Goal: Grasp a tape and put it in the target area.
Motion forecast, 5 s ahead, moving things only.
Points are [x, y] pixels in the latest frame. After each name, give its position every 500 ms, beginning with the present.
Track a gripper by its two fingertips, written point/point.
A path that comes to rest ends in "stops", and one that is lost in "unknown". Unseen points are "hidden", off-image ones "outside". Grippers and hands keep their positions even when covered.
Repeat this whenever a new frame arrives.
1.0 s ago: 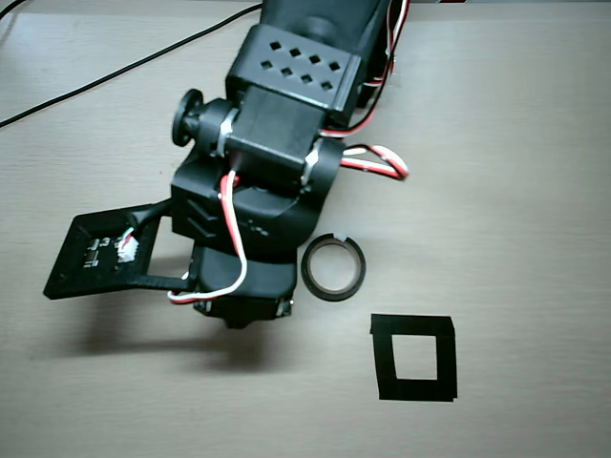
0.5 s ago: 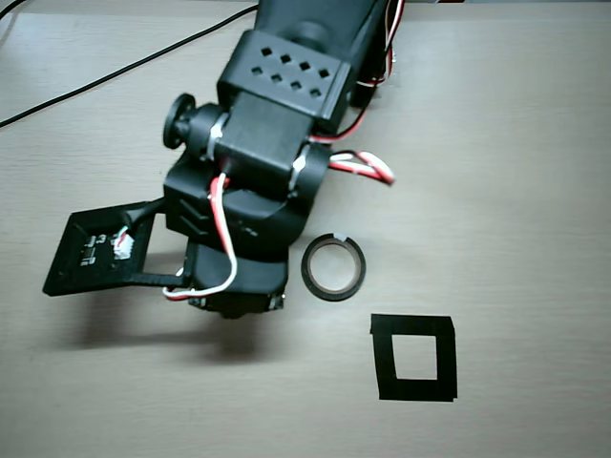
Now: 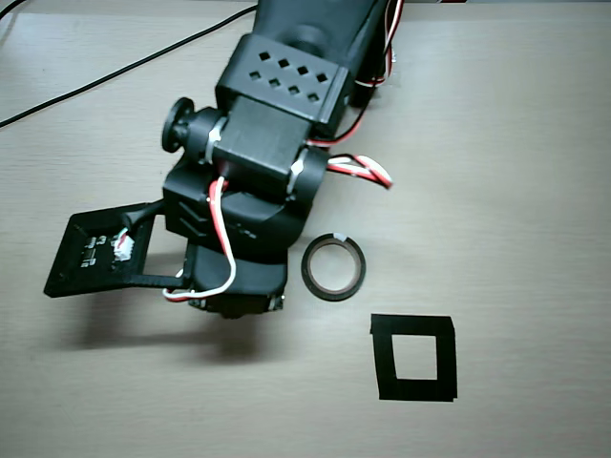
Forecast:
black tape roll: [333, 267] [333, 267] [333, 267] [333, 267] [334, 266] [334, 264] [355, 302] [394, 333] hidden hidden hidden
black robot gripper: [226, 316]/[235, 316] [233, 305]/[242, 305] [282, 268]/[291, 267] [339, 233]/[348, 232] [335, 237]/[343, 234] [331, 241]/[339, 234] [350, 279]/[359, 271] [392, 309]/[401, 302] [424, 337]/[433, 329] [437, 341]/[445, 333] [415, 342]/[425, 333]

